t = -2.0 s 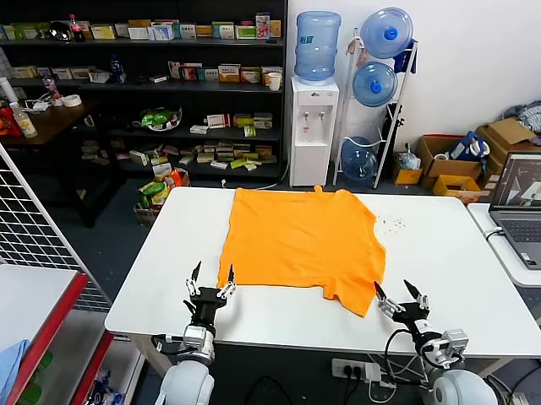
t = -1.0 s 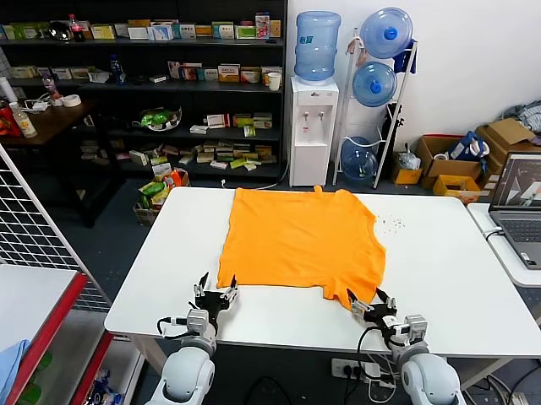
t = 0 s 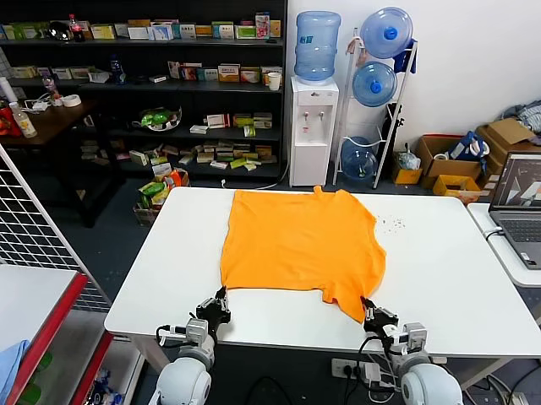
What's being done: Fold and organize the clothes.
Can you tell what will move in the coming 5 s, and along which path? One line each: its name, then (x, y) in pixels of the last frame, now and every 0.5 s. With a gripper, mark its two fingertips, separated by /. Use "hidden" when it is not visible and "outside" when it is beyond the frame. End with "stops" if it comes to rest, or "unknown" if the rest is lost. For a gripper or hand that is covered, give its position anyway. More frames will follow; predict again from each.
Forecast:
orange T-shirt: (306, 246) (305, 260) (307, 267) (307, 255) (306, 251) (306, 251) (306, 251) (306, 251) (307, 253) (311, 265) (314, 281)
robot's left gripper: (223, 286)/(225, 287) (212, 285)/(214, 285) (211, 295)/(213, 296) (215, 277)/(217, 278) (222, 273)/(224, 273) (219, 271)/(228, 273) (211, 271)/(237, 278) (213, 278)/(237, 283) (221, 286)/(227, 288) (218, 290)/(220, 291) (217, 317)/(219, 318)
robot's right gripper: (366, 299)/(364, 299) (381, 306)/(378, 307) (384, 306)/(381, 306) (381, 278)/(379, 279) (374, 262)/(372, 262) (374, 258)/(362, 260) (399, 277)/(369, 282) (398, 288)/(376, 292) (392, 296)/(387, 297) (405, 304)/(402, 305) (413, 326)/(410, 327)

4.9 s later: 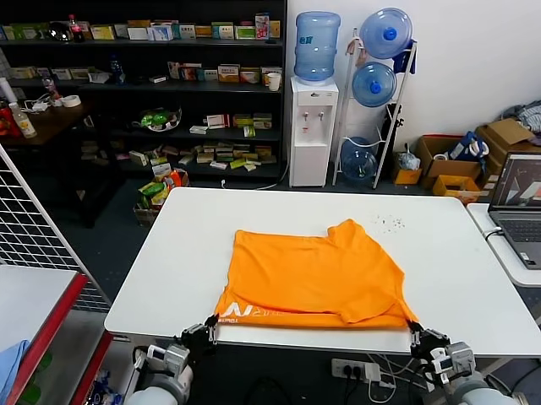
orange T-shirt: (314, 280) (315, 285) (315, 286) (315, 286) (315, 286) (313, 285) (312, 286) (310, 291) (309, 295) (309, 303) (309, 303)
robot's left gripper: (217, 310)/(218, 311) (212, 318)/(226, 323) (209, 286)/(239, 296) (221, 252)/(249, 259) (229, 236)/(255, 242) (227, 236)/(247, 240) (234, 240)/(239, 241) (229, 241)/(230, 241) (222, 260)/(224, 260) (222, 284)/(228, 287) (210, 289)/(234, 294)
robot's right gripper: (412, 323)/(410, 323) (421, 317)/(405, 321) (422, 277)/(389, 282) (401, 243)/(374, 246) (389, 230)/(363, 231) (373, 237)/(356, 238) (364, 237)/(361, 238) (376, 239)/(373, 239) (391, 271)/(389, 271) (395, 294)/(390, 295) (403, 296)/(380, 302)

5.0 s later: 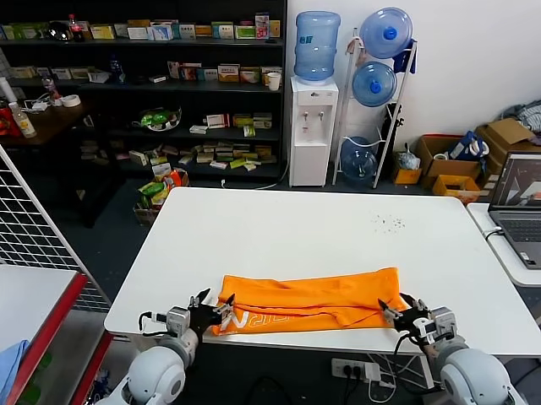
orange T-shirt: (309, 303) (309, 303) (287, 299) (259, 294) (244, 290) (261, 292) (269, 294) stops
robot's left gripper: (210, 289)/(234, 294) (219, 298)/(234, 300) (217, 293)/(219, 293) (157, 266)/(159, 266) (183, 266)/(185, 267) (251, 278)/(253, 278) (293, 280)/(298, 280) (289, 271)/(311, 272) (239, 274)/(268, 281) (214, 280)/(240, 285) (221, 287)/(234, 289)
robot's right gripper: (403, 296)/(380, 302) (407, 297)/(376, 305) (406, 288)/(374, 295) (411, 275)/(377, 281) (417, 269)/(383, 274) (416, 270)/(382, 274) (410, 272)/(376, 276) (406, 271)/(373, 275) stops

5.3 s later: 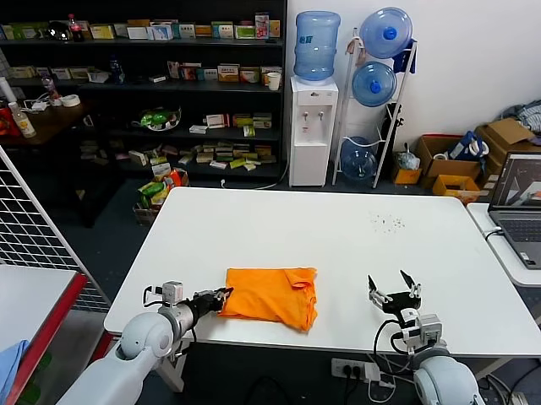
orange T-shirt: (270, 296) (229, 285) (172, 270) (109, 256) (102, 251) (120, 253) (138, 255) (168, 259) (224, 268) (259, 274) (266, 276)
robot's left gripper: (228, 289)/(234, 290) (215, 282)/(216, 282) (141, 260)/(143, 260) (76, 234)/(78, 234) (75, 223)/(77, 224) (70, 215)/(72, 216) (113, 229)/(115, 230) (180, 256)/(182, 257) (254, 267)/(256, 267) (301, 257)/(308, 256) (252, 255)/(278, 257)
robot's right gripper: (404, 273)/(371, 277) (396, 268)/(363, 273) (382, 264)/(351, 269) (379, 260)/(347, 265) (378, 264)/(347, 269) (377, 267)/(345, 273) (380, 270)/(348, 276) (386, 271)/(354, 277) (396, 272)/(364, 279) (407, 271)/(374, 277) (409, 266)/(377, 271)

